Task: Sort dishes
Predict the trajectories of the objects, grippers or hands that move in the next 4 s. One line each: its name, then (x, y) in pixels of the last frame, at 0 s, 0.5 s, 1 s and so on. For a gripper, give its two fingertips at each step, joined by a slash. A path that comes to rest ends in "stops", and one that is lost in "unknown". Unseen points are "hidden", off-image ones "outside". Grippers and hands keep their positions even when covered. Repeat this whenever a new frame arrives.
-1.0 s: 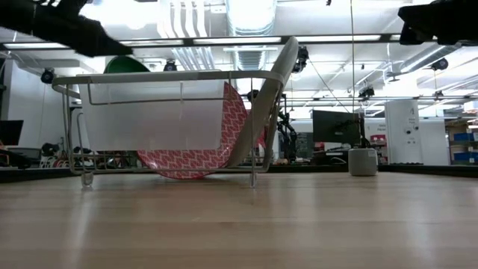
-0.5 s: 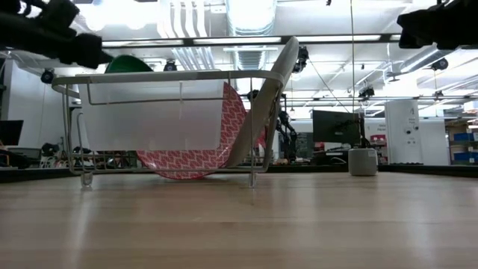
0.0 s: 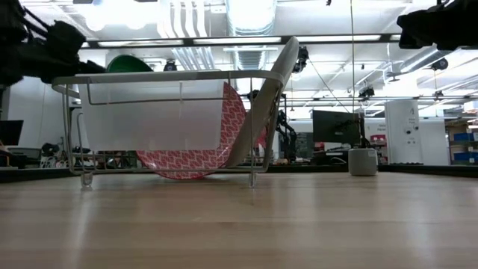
robot's left gripper: (97, 69)/(106, 75) (92, 90)/(102, 94) (86, 96)/(97, 98) stops

